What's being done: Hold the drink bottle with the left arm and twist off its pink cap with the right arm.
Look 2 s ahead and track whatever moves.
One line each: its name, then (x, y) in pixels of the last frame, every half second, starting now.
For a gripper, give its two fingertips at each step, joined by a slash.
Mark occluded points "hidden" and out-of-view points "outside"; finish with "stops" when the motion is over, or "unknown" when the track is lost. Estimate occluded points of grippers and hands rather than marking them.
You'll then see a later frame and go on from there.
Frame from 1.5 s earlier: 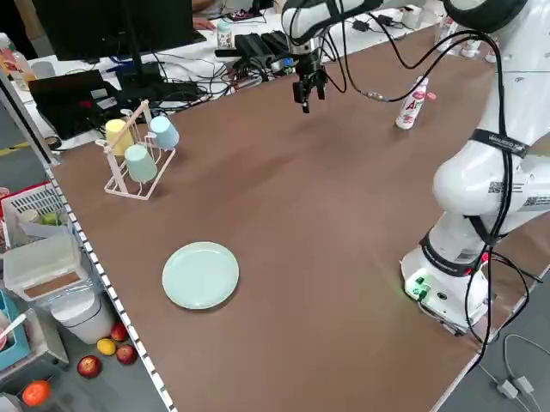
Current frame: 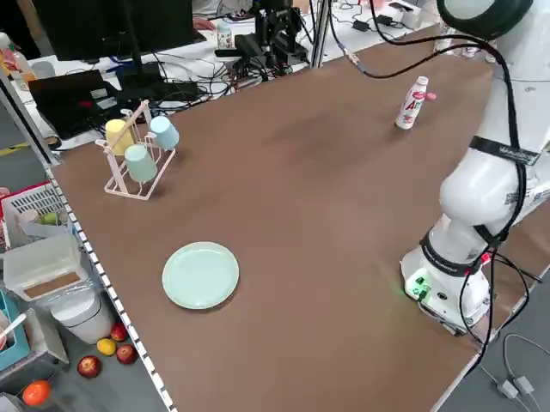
black robot gripper: (280, 74)/(302, 60) (272, 32)/(297, 21) outside outside outside

